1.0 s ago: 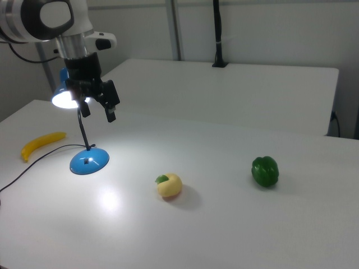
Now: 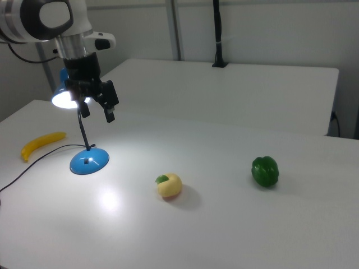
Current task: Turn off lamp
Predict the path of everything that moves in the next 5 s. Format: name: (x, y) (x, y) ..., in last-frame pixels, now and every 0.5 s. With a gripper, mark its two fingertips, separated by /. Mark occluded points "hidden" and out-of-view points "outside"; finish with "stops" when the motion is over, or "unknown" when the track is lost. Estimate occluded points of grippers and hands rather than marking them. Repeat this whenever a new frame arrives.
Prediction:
gripper: (116, 120)/(95, 116) (110, 123)/(103, 121) (106, 123)/(106, 123) (97, 143)/(97, 143) (92, 160)/(91, 160) (97, 163)/(97, 163) (93, 161)/(93, 161) (94, 161)/(94, 161) (94, 162)/(94, 162) (93, 169)/(93, 169) (91, 165)/(91, 165)

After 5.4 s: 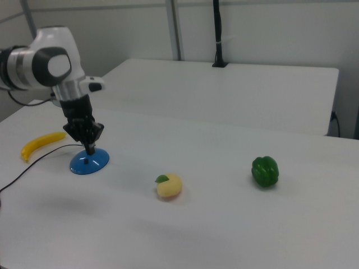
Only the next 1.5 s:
gripper: (99, 153)/(99, 153) (101, 130)/(101, 130) (102, 126)/(99, 125) (110, 124)/(92, 121)

